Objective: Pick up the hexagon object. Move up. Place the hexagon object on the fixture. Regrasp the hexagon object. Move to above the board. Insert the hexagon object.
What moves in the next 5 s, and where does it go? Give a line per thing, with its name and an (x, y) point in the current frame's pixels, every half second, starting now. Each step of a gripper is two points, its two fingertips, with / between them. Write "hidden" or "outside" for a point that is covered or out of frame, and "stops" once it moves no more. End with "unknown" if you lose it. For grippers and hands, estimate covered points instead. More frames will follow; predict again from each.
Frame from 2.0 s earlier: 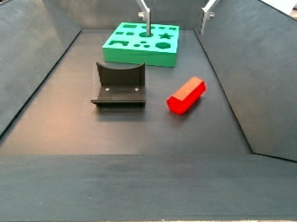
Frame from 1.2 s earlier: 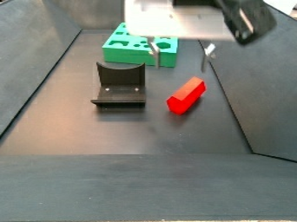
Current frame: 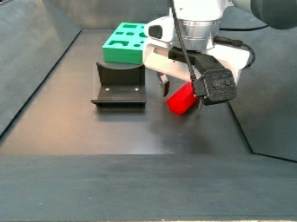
red hexagonal peg: (186, 95) (186, 95) (185, 95) (186, 94) (187, 80) (188, 61) (193, 36) (176, 13) (159, 0) (141, 0) (127, 9)
gripper: (166, 96)/(197, 107) (174, 98)/(188, 104) (175, 98)/(188, 103) (174, 97)/(188, 102) (175, 83)/(190, 88) (176, 68)/(192, 73) (180, 41)/(198, 46) (166, 14)/(185, 17) outside/(167, 1) outside (118, 24)/(137, 25)

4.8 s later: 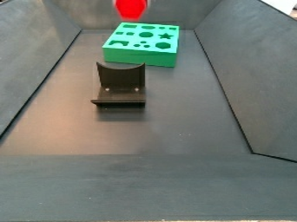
red hexagonal peg: (131, 0) (120, 21) (120, 40) (120, 59) (119, 74) (119, 75) stops
gripper: (122, 3)/(142, 4) (109, 28)/(129, 28) (109, 29)/(128, 28) (113, 56)/(130, 56) (113, 81)/(128, 82) (112, 85)/(127, 85) (99, 74)/(134, 74) (94, 49)/(133, 50) (93, 21)/(133, 20) (97, 7)/(135, 5) (97, 9)/(136, 6)

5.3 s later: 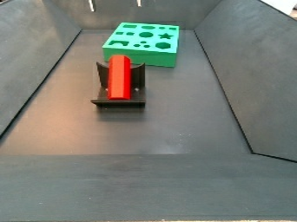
red hexagonal peg: (119, 77) (119, 77) (119, 77) (119, 77) (119, 77) (119, 77) (119, 77) (121, 73) (127, 54) (134, 34) (140, 13)
gripper: (97, 10)/(136, 6) (97, 9)/(138, 6) (97, 7)/(138, 5) (96, 6)/(138, 3) (101, 30)/(140, 27) (105, 56)/(141, 54) (106, 74)/(139, 72) (105, 75)/(138, 73) (119, 64)/(135, 63) (125, 39)/(143, 39) (132, 3)/(152, 5)

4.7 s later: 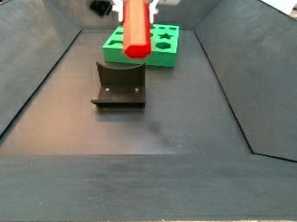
red hexagonal peg: (136, 26) (143, 4) hidden hidden hidden hidden hidden (151, 0) (151, 4) (155, 17) (161, 24)
gripper: (128, 25)/(146, 26) outside outside outside outside outside outside outside outside (151, 11)/(161, 13) (156, 17)/(167, 19)

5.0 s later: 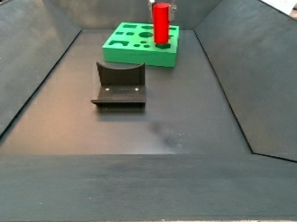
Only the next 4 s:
gripper: (156, 17)/(167, 19) (159, 22)/(170, 23) stops

